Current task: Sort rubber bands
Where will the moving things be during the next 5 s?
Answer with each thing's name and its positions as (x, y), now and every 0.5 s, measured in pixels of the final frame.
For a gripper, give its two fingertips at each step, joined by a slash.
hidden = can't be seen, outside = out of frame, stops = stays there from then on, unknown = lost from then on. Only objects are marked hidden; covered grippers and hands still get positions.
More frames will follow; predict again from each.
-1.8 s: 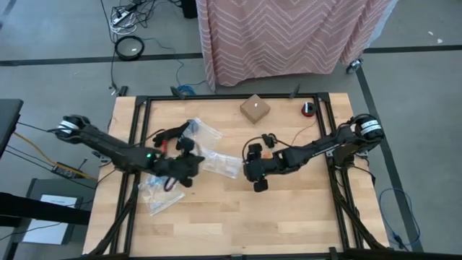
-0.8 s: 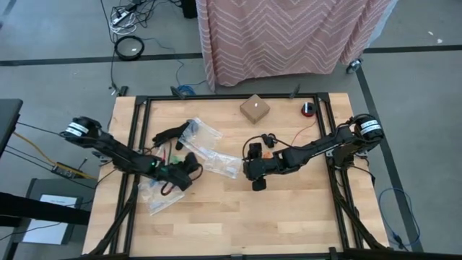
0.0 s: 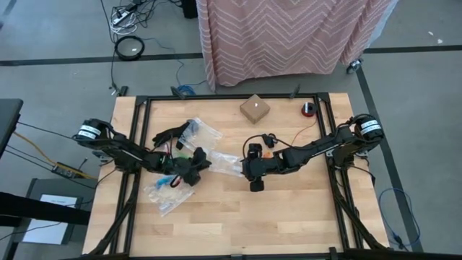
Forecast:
clear zip bag with white label: (224, 163) (227, 160) (229, 158) (230, 157) (230, 157) (230, 157) (230, 156) (230, 154) (231, 152) (233, 153) (236, 154)
robot's left gripper: (210, 165)/(208, 167) (216, 159)/(215, 159) (213, 151)/(213, 151) (212, 153)/(212, 154) (212, 153)/(212, 153) (214, 156)/(212, 157) (214, 156)/(211, 158) (219, 155)/(217, 156) (218, 153)/(218, 153) (218, 140)/(218, 140) (216, 143)/(216, 144)
robot's right gripper: (241, 172)/(241, 163) (244, 168)/(244, 160) (255, 167)/(255, 159) (255, 165)/(254, 157) (252, 163)/(251, 155) (251, 161)/(249, 154) (248, 162)/(247, 153) (247, 162)/(246, 153) (251, 148)/(252, 142) (253, 166)/(253, 160) (253, 173)/(253, 166)

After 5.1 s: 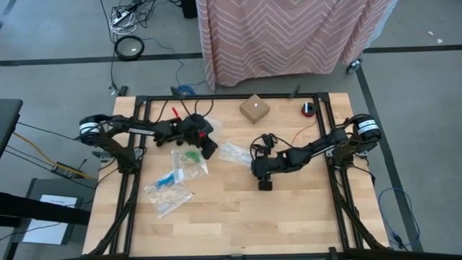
clear zip bag with white label: (237, 154) (237, 153) (237, 153) (234, 143) (231, 132) (231, 115) (226, 102) (214, 93) (213, 95) (214, 97) (214, 99)
robot's left gripper: (217, 145)/(218, 147) (218, 152)/(221, 154) (223, 153)/(225, 154) (229, 150)/(229, 150) (232, 130)/(232, 130) (226, 110)/(226, 110) (219, 99)/(219, 99) (205, 92)/(205, 92) (204, 94)/(204, 94) (203, 97)/(203, 97) (203, 99)/(203, 99)
robot's right gripper: (253, 174)/(253, 167) (252, 174)/(252, 167) (251, 172)/(251, 166) (251, 166)/(252, 159) (263, 156)/(264, 150) (261, 146)/(264, 141) (251, 133)/(253, 128) (246, 112)/(248, 108) (243, 105)/(245, 101) (234, 105)/(236, 102) (237, 101)/(239, 98)

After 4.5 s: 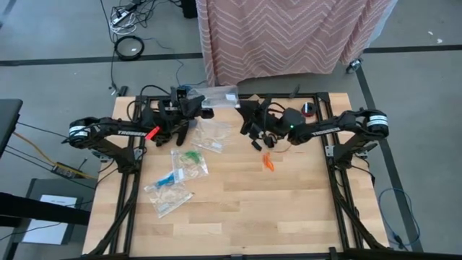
clear zip bag with white label: (214, 97) (214, 99) (219, 101) (218, 100) (218, 101) (220, 104) (220, 112) (220, 121) (220, 130) (219, 139) (219, 149)
robot's left gripper: (203, 97)/(203, 97) (203, 99)/(203, 99) (206, 100)/(206, 100) (210, 101)/(210, 101) (208, 103)/(208, 103) (212, 105)/(212, 105) (218, 105)/(218, 105) (227, 109)/(227, 109) (225, 121)/(225, 121) (212, 127)/(212, 127) (215, 144)/(214, 144)
robot's right gripper: (234, 105)/(236, 102) (237, 101)/(239, 98) (236, 107)/(238, 104) (238, 103)/(239, 102) (239, 98)/(241, 96) (239, 98)/(240, 98) (238, 99)/(238, 99) (234, 114)/(234, 114) (233, 132)/(233, 132) (233, 146)/(233, 146) (231, 147)/(231, 147)

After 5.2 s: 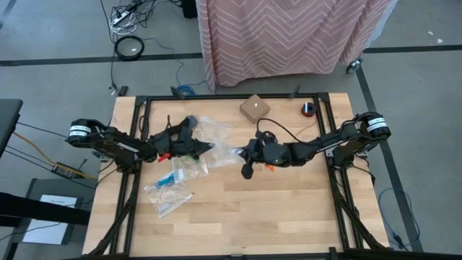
clear zip bag with white label: (219, 153) (218, 153) (215, 149) (212, 145) (210, 139) (208, 131) (210, 125) (211, 124) (214, 126) stops
robot's left gripper: (215, 145)/(215, 145) (208, 149)/(208, 149) (209, 150)/(209, 150) (209, 149)/(209, 149) (206, 140)/(206, 140) (204, 126)/(204, 126) (206, 120)/(206, 120) (206, 119)/(206, 119) (206, 119)/(206, 119) (206, 116)/(206, 116) (205, 115)/(204, 115)
robot's right gripper: (233, 150)/(233, 150) (235, 153)/(235, 153) (232, 161)/(234, 155) (232, 163)/(233, 157) (237, 161)/(238, 156) (235, 154)/(237, 147) (229, 141)/(232, 134) (226, 130)/(229, 123) (226, 129)/(230, 122) (226, 134)/(228, 131) (226, 134)/(228, 131)

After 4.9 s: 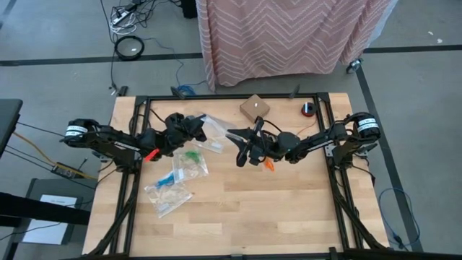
clear zip bag with white label: (217, 129) (213, 125) (209, 122) (205, 118) (204, 113) (205, 111) (207, 111) (212, 112) (214, 122) (216, 134) (217, 146)
robot's left gripper: (205, 116)/(205, 116) (205, 115)/(205, 115) (202, 113)/(202, 113) (201, 112)/(200, 112) (198, 108)/(198, 108) (198, 108)/(198, 108) (198, 109)/(198, 109) (199, 111)/(199, 111) (210, 119)/(210, 119) (210, 132)/(210, 132) (213, 143)/(213, 143)
robot's right gripper: (226, 134)/(228, 131) (227, 133)/(228, 130) (227, 131)/(229, 128) (227, 130)/(228, 127) (227, 127)/(229, 122) (227, 121)/(230, 116) (228, 121)/(230, 117) (232, 118)/(233, 118) (233, 118)/(233, 117) (227, 137)/(227, 137) (228, 147)/(228, 147)

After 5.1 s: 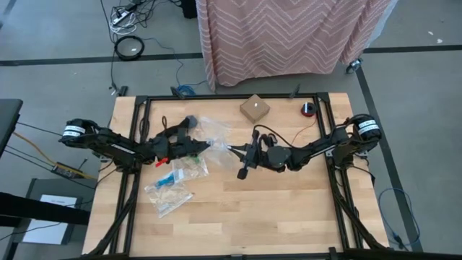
clear zip bag with white label: (217, 149) (219, 148) (219, 146) (218, 145) (218, 145) (219, 144) (216, 139) (216, 136) stops
robot's left gripper: (213, 143)/(213, 142) (221, 142)/(221, 142) (223, 140)/(223, 140) (224, 144)/(224, 144) (218, 141)/(218, 141) (213, 138)/(213, 138) (211, 138)/(212, 142) (202, 137)/(205, 144) (200, 138)/(203, 144) (196, 130)/(200, 137) (190, 134)/(194, 142)
robot's right gripper: (228, 146)/(228, 146) (225, 144)/(225, 144) (223, 146)/(223, 146) (220, 140)/(220, 140) (227, 141)/(227, 141) (230, 142)/(230, 142) (232, 142)/(232, 142) (233, 144)/(233, 144) (231, 147)/(231, 147) (228, 146)/(228, 146) (230, 142)/(230, 142)

